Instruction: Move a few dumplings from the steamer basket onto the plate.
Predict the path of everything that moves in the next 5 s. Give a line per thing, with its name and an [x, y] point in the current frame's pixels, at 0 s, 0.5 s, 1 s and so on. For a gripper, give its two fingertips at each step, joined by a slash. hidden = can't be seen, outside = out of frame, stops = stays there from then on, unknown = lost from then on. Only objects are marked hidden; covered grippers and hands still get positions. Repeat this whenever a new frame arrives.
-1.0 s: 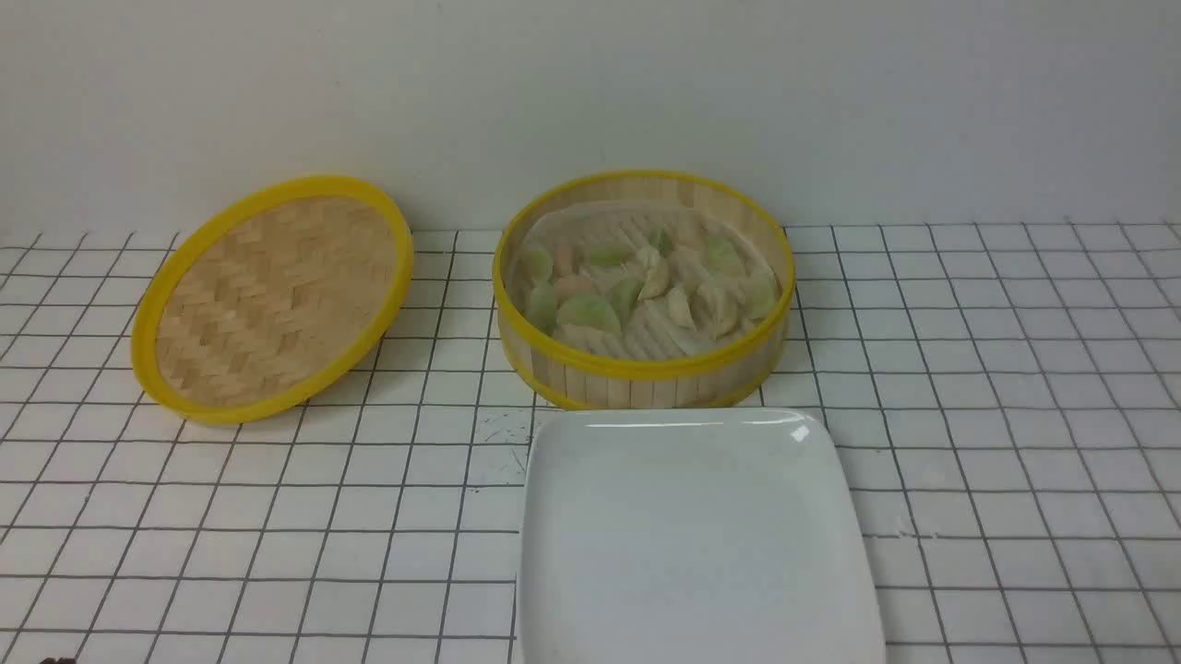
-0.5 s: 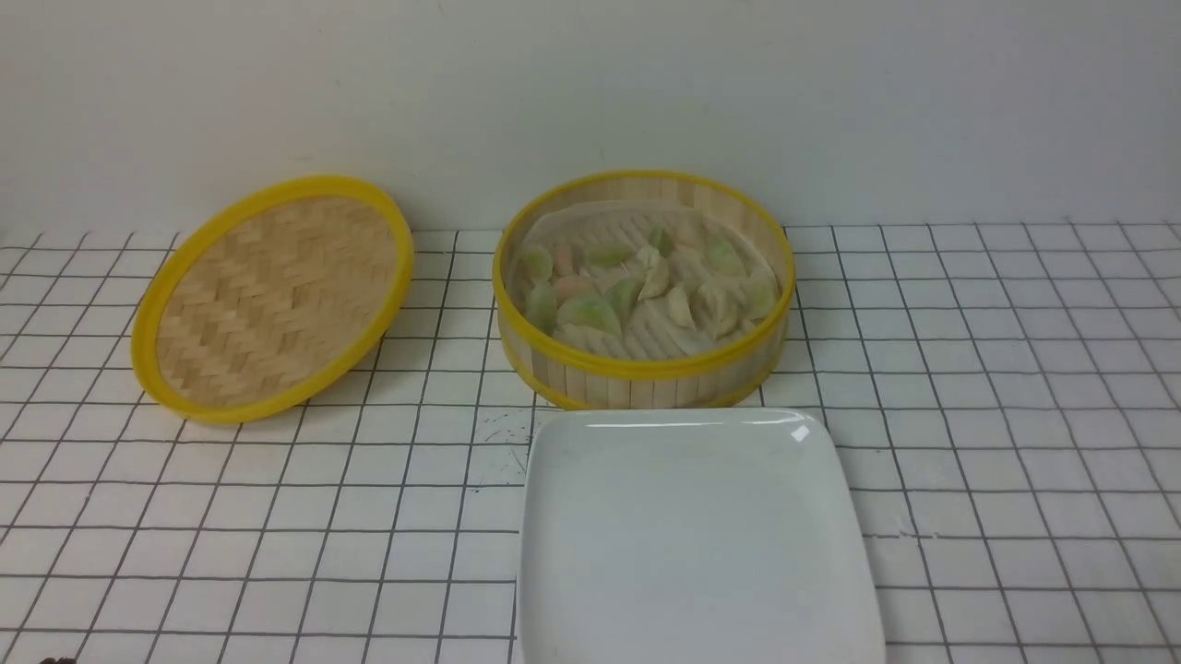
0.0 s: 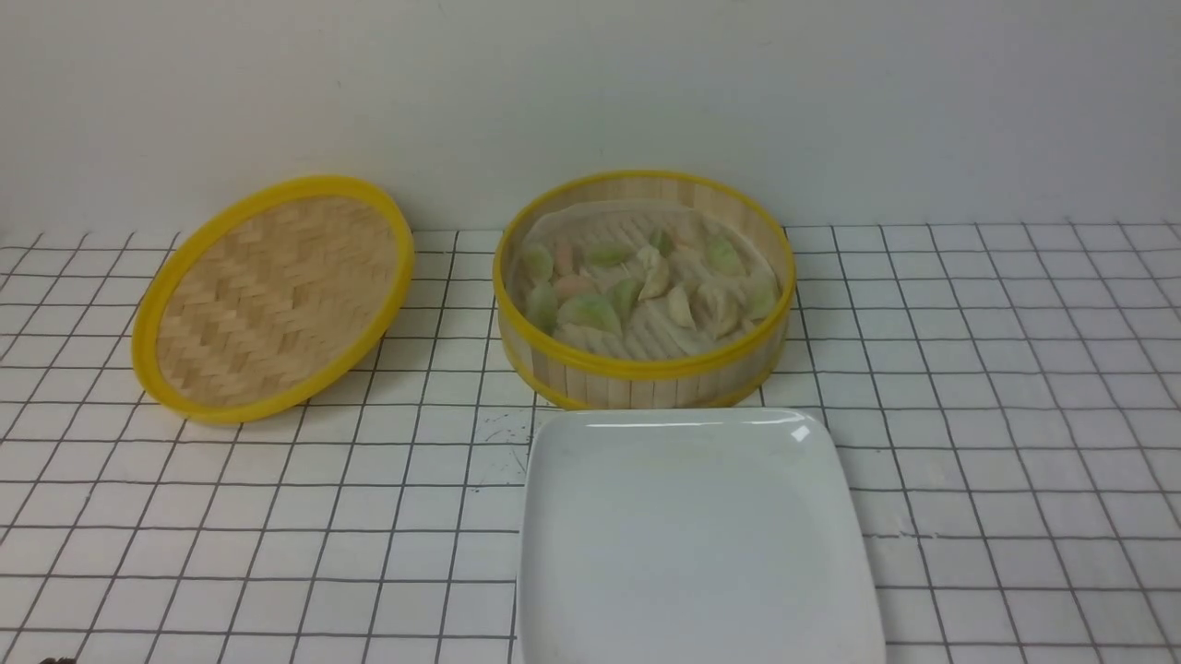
pale white dumpling: [718, 310] [718, 310] [718, 310] [718, 310] [718, 310] [718, 310] [725, 317] [707, 345] [692, 537] stops
robot's right gripper: outside outside outside [968, 258]/[971, 258] [730, 235]/[762, 230] [710, 299]/[744, 289] [725, 312]/[746, 304] [685, 324]/[713, 317] [670, 498]/[723, 476] [663, 272]/[728, 250] [677, 316]/[698, 311]

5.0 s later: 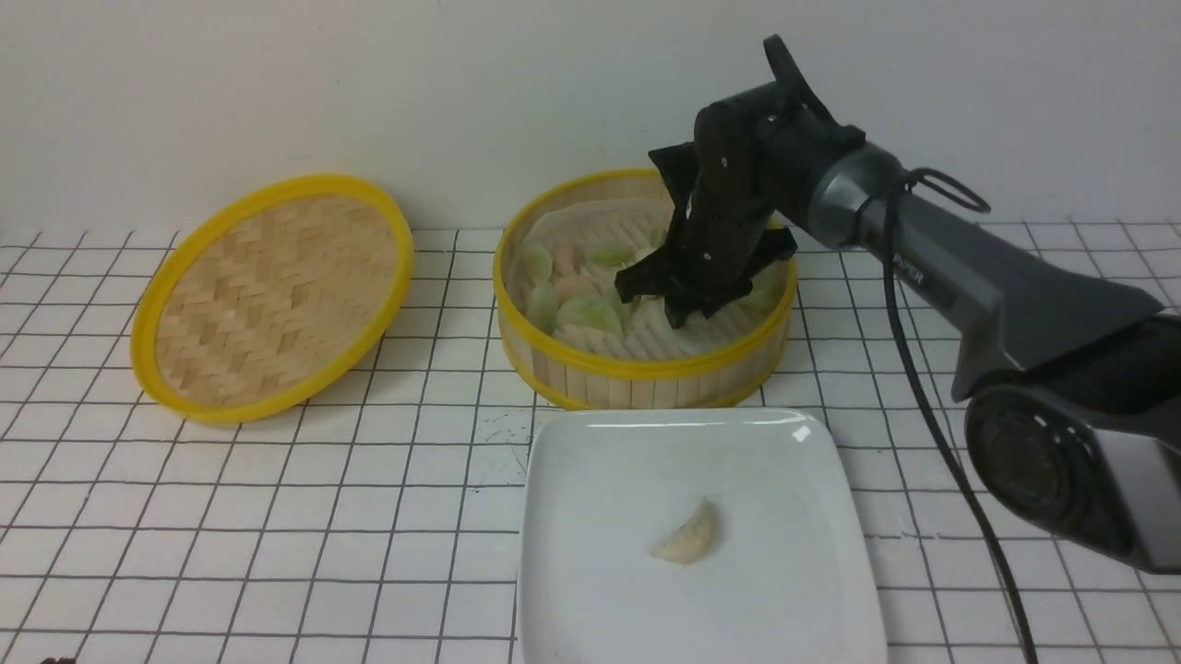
robot's right gripper: [677, 316]/[698, 311] [669, 235]/[692, 232] [726, 493]/[752, 485] [712, 461]/[776, 439] [878, 186]/[879, 186] [1045, 324]/[1045, 324] outside outside outside outside outside

